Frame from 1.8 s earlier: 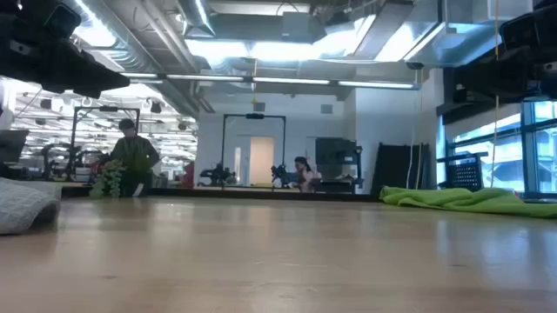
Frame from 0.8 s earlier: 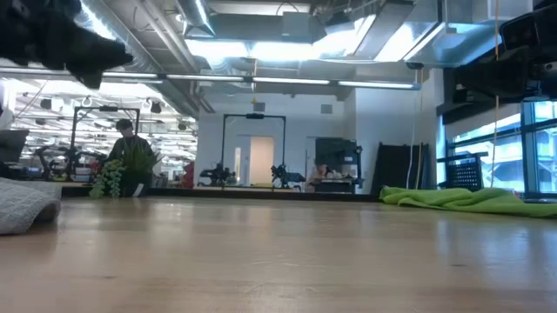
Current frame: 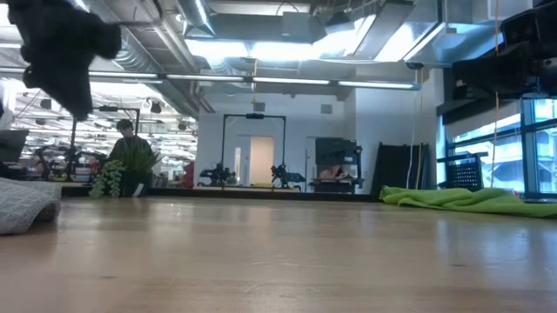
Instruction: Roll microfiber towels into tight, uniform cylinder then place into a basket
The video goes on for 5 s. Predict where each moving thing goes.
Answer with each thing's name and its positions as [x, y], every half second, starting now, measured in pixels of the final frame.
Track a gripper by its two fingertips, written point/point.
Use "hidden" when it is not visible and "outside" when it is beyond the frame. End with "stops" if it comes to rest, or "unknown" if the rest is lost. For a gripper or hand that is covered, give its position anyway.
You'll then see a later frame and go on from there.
grey waffle towel: [21, 205] [21, 205] [21, 205] [21, 205] [21, 205] [34, 202] [85, 198] [123, 197] stops
robot's left gripper: [82, 122]/[87, 117] [57, 165]/[63, 167] [50, 183]/[57, 187] [53, 198]/[58, 203] [52, 200]/[53, 201] [103, 186]/[103, 186] [220, 130]/[220, 130] [263, 131]/[263, 131] [267, 132]/[267, 133] [218, 145]/[218, 145] [205, 159]/[206, 158]

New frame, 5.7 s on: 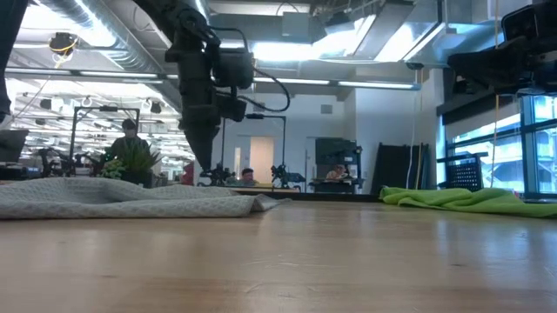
grey waffle towel: [126, 199] [126, 199] [126, 199] [129, 198] [139, 194] [150, 185] [152, 179] stops
robot's left gripper: [205, 171]/[205, 171] [202, 190]/[203, 190] [200, 199]/[201, 199] [202, 199]/[202, 199] [213, 162]/[213, 162] [188, 114]/[188, 114] [173, 105]/[173, 105] [167, 101]/[167, 101] [165, 97]/[165, 97] stops
robot's right gripper: [449, 61]/[448, 61] [448, 61]/[447, 62] [447, 62]/[447, 62] [447, 62]/[447, 62] [447, 62]/[447, 62] [430, 70]/[430, 70] [375, 92]/[375, 92] [315, 114]/[316, 116] [293, 162]/[296, 163] [291, 184]/[291, 183] [291, 200]/[290, 198]

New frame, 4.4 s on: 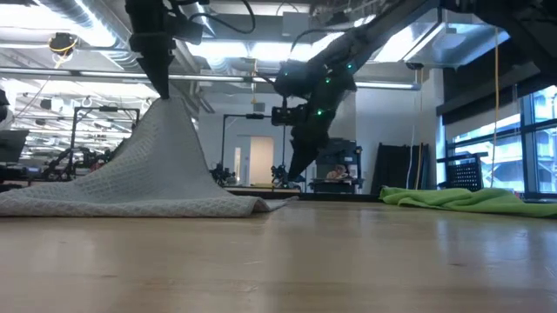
grey waffle towel: [150, 177] [150, 177] [150, 177] [160, 169] [182, 148] [219, 129] [256, 120] [268, 124] [245, 140] [221, 155] [200, 173]
robot's left gripper: [165, 97]/[165, 97] [164, 97]/[164, 97] [164, 97]/[164, 97] [164, 88]/[164, 88] [173, 47]/[173, 47] [189, 9]/[189, 9] [220, 15]/[220, 15] [216, 24]/[216, 24] [191, 35]/[191, 35] [160, 40]/[160, 40] [102, 92]/[102, 92]
robot's right gripper: [290, 179]/[290, 177] [292, 200]/[291, 199] [297, 201]/[297, 201] [289, 171]/[289, 171] [280, 96]/[280, 96] [312, 47]/[312, 47] [327, 32]/[327, 32] [327, 27]/[327, 27] [327, 36]/[327, 36] [334, 76]/[334, 76] [319, 124]/[319, 124]

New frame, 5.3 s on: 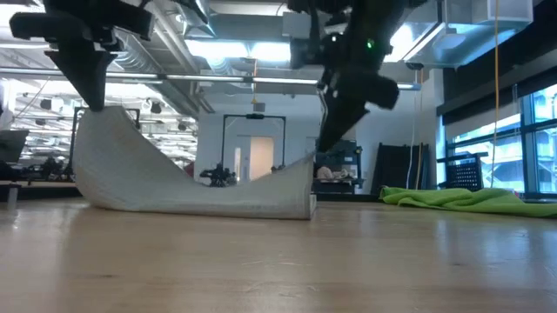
grey waffle towel: [190, 187] [189, 189] [196, 187] [199, 189] [199, 191] [200, 195] [202, 199] [204, 200] [210, 201] stops
robot's left gripper: [98, 110]/[98, 110] [121, 128]/[121, 128] [150, 134]/[150, 134] [161, 145]/[161, 145] [160, 154]/[160, 154] [162, 150]/[165, 154] [156, 184]/[157, 185] [138, 199]/[139, 201] [161, 189]/[162, 191] [173, 172]/[174, 173] [149, 197]/[150, 199]
robot's right gripper: [323, 152]/[323, 152] [317, 155]/[317, 155] [326, 169]/[326, 169] [323, 169]/[323, 169] [323, 170]/[324, 168] [316, 172]/[322, 164] [292, 173]/[295, 171] [294, 201]/[300, 201] [293, 210]/[299, 211] [283, 157]/[290, 157] [298, 199]/[305, 195]

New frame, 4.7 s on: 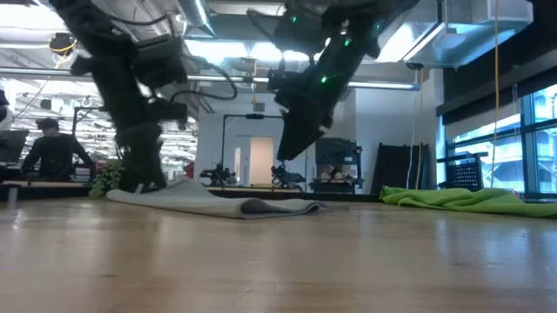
grey waffle towel: [213, 202] [212, 202] [219, 204] [225, 204] [225, 204] [207, 205] [191, 205] [183, 205] stops
robot's left gripper: [160, 186]/[160, 188] [147, 198]/[148, 201] [165, 188]/[166, 191] [172, 178]/[171, 178] [163, 200]/[162, 201] [163, 204]/[161, 206] [165, 203]/[163, 205] [156, 172]/[153, 173] [143, 162]/[137, 162] [129, 156]/[121, 156] [128, 152]/[121, 152]
robot's right gripper: [281, 164]/[289, 163] [301, 208]/[308, 205] [291, 213]/[299, 210] [258, 149]/[264, 147] [250, 186]/[254, 182] [258, 208]/[263, 203] [255, 206]/[261, 200] [252, 187]/[251, 180] [234, 212]/[224, 203] [231, 228]/[226, 218] [220, 213]/[220, 212]

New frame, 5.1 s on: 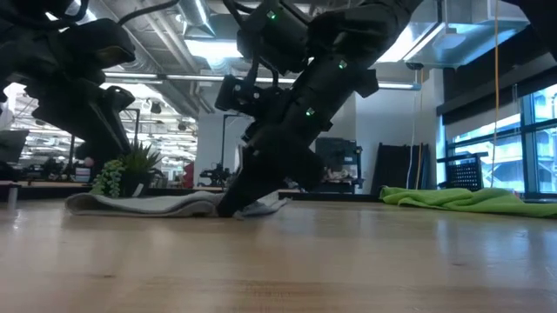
grey waffle towel: [180, 204] [202, 197] [222, 189] [236, 185] [238, 186] [237, 188] [237, 194] [237, 196] [237, 196] [227, 200] [207, 203]
robot's left gripper: [127, 152]/[120, 152] [131, 151]/[124, 151] [131, 151]/[124, 151] [131, 151]/[124, 151] [131, 151]/[124, 151] [131, 151]/[124, 151] [142, 148]/[137, 148] [195, 149]/[197, 149] [195, 195]/[197, 197] [169, 216]/[167, 217] [137, 214]/[131, 215]
robot's right gripper: [223, 206]/[224, 205] [231, 173]/[232, 172] [250, 170]/[250, 170] [249, 157]/[250, 157] [253, 162]/[254, 162] [253, 163]/[256, 162] [250, 158]/[258, 153] [265, 173]/[273, 171] [268, 169]/[276, 167] [283, 154]/[291, 151] [289, 140]/[294, 136]

